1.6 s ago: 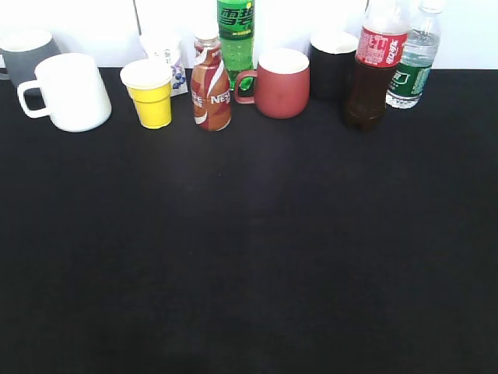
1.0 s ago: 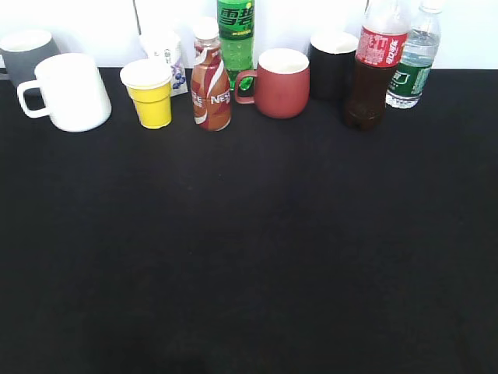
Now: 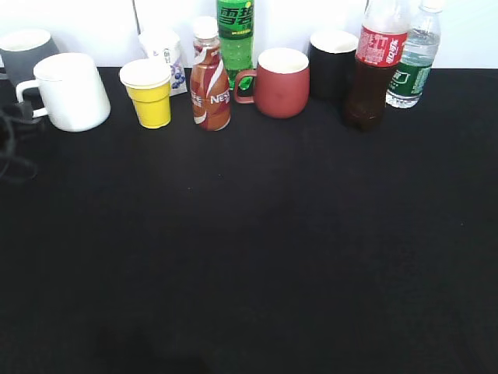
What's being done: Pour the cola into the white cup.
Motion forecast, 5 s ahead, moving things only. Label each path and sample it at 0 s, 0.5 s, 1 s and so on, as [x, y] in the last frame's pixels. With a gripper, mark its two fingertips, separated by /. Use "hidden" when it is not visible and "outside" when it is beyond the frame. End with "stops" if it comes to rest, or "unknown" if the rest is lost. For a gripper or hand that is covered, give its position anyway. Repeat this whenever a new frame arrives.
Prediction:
white mug: [71, 93] [91, 108] [111, 122] [131, 137] [137, 141] [139, 144] [143, 144] [148, 146] [160, 164] [153, 164] [150, 165]
cola bottle with red label: [377, 58] [377, 58] [377, 58] [377, 58] [377, 58] [377, 58] [339, 52] [286, 43] [247, 59] [241, 66] [236, 69]
robot's left gripper: outside/[26, 109] [27, 91]/[31, 90] outside [89, 105]/[93, 106] [94, 106]/[99, 108] [95, 106]/[99, 107] [102, 107]/[107, 109] [113, 105]/[118, 107] [128, 121]/[132, 123] [116, 124]/[120, 126] [115, 126]/[119, 128]
robot's right gripper: outside outside outside outside [377, 83]/[419, 82] [343, 76]/[382, 77] [350, 72]/[374, 71] [248, 70]/[270, 51] [238, 76]/[253, 47] [255, 65]/[266, 35] [259, 50]/[266, 20]

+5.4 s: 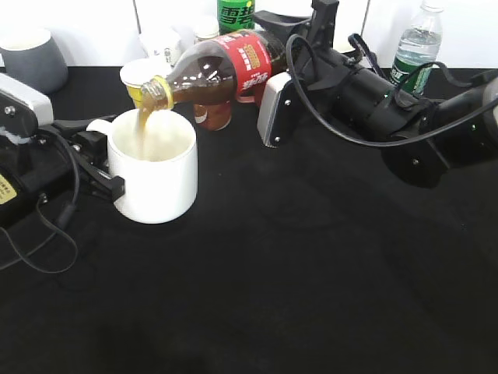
white mug: [150, 165] [150, 166] [150, 166] [150, 167] [150, 168] [150, 168] [149, 164] [130, 146] [87, 110] [74, 98] [74, 98]
cola bottle with red label: [232, 65] [232, 67] [232, 69] [230, 68] [229, 67] [235, 61] [264, 33] [281, 17] [281, 16] [282, 16] [302, 13]
robot's left gripper: [115, 126]/[119, 128] [115, 126]/[119, 128] [115, 127]/[119, 129] [115, 128]/[120, 129] [115, 128]/[120, 130] [115, 128]/[120, 130] [115, 124]/[119, 126] [55, 111]/[59, 112] [20, 87]/[25, 87] [23, 90]/[43, 89] outside/[9, 129]
robot's right gripper: [256, 48]/[262, 17] [255, 57]/[258, 27] [259, 56]/[260, 25] [260, 50]/[260, 19] [259, 50]/[260, 19] [259, 50]/[260, 18] [251, 48]/[269, 20] [248, 40]/[271, 29] [249, 35]/[272, 24] stops

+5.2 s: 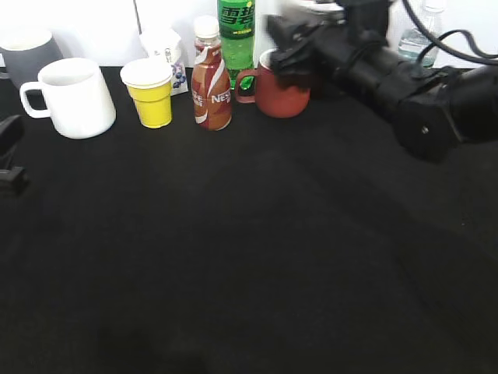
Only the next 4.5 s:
cola bottle with red label: [311, 12] [391, 30] [384, 60] stops
robot's left gripper: outside/[12, 125] outside/[17, 126] [0, 124]/[27, 128] outside/[24, 139] outside outside outside outside outside outside
robot's right gripper: [278, 23]/[303, 17] [368, 42]/[392, 41] [358, 77]/[397, 75] [393, 100]/[438, 95] [477, 205]/outside outside outside outside outside outside

